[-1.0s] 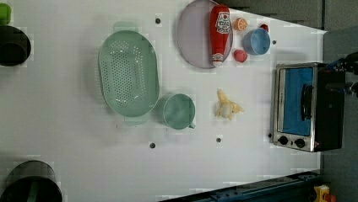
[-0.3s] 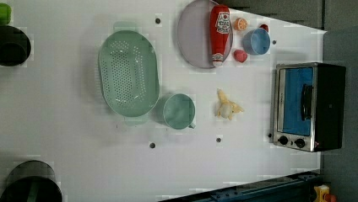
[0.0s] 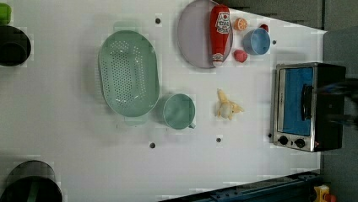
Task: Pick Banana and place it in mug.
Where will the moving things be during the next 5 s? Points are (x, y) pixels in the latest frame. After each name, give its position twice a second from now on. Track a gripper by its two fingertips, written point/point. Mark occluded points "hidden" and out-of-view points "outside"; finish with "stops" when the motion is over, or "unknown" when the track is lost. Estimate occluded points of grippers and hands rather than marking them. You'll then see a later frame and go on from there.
peeled toy banana: (228, 107) (228, 107) (228, 107) (227, 109) (228, 110) (237, 119) (296, 109) (273, 118) (241, 128) (200, 127) (178, 126)
black two-finger gripper: (314, 92)/(325, 117) (258, 106)/(271, 125) (239, 102)/(251, 120) (222, 103)/(234, 120) (222, 105)/(229, 112) (231, 113)/(237, 118) (289, 100)/(296, 106) (265, 108)/(273, 114) (233, 117)/(240, 122) (195, 118)/(202, 124) (173, 117)/(181, 124)

